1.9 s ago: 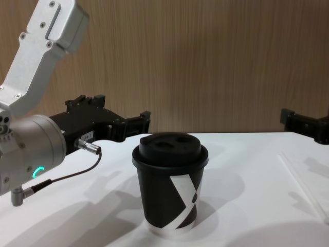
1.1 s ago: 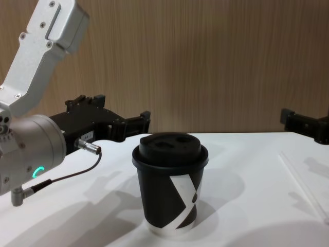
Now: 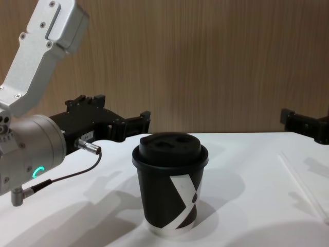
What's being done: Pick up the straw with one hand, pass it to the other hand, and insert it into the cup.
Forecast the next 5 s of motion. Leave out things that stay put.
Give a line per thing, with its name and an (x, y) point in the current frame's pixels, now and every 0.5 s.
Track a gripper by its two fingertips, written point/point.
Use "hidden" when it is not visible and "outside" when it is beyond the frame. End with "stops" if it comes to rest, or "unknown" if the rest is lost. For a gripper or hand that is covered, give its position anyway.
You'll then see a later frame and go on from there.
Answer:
right gripper: (284, 116)/(328, 114) (284, 116)/(328, 114) (285, 115)/(328, 114) (289, 125)/(328, 123) (291, 149)/(328, 145) (297, 178)/(328, 171) (300, 193)/(328, 184) (299, 200)/(328, 190) (298, 201)/(328, 192) (299, 204)/(328, 194) (303, 205)/(328, 197)

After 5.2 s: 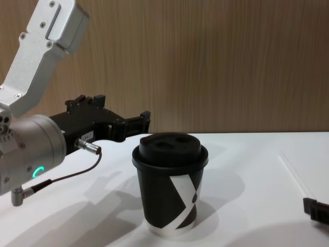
white straw: (303, 186) (286, 187) (284, 187) (286, 143) (289, 85) (290, 28) hidden hidden hidden hidden hidden
right gripper: (306, 206)/(328, 199) (314, 208)/(325, 205) (318, 208)/(324, 206) (322, 168)/(327, 166) (324, 113)/(328, 112) (323, 46)/(328, 44) (324, 1)/(328, 0) outside outside outside outside

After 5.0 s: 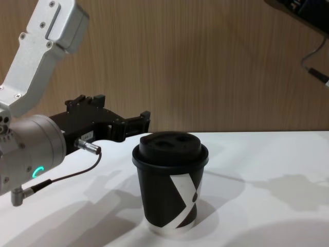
left gripper: (147, 115)/(102, 99) (148, 108)/(103, 94) (156, 68)/(112, 62) (166, 24)/(123, 32) outside outside outside outside outside outside outside

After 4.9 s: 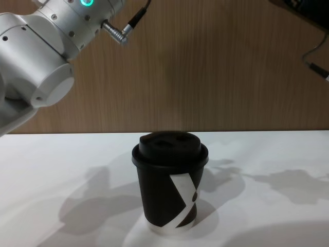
white straw: hidden hidden hidden hidden (185, 18) (175, 32) (164, 47) (163, 53) (169, 55) (175, 57) (176, 62)
left gripper: outside outside outside outside outside outside (165, 24)/(160, 25) (169, 24)/(164, 24) (175, 23)/(170, 23) (181, 22)/(176, 23) (184, 27)/(179, 28)

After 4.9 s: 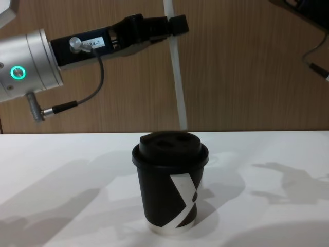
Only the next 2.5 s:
white straw: (176, 60) (178, 71) (180, 81) (187, 104) (190, 129) (190, 129)
left gripper: (183, 24)/(178, 25) (187, 39)/(181, 40) (189, 51)/(184, 52) (195, 56)/(177, 56) (189, 55)/(168, 57) (176, 55)/(155, 56)

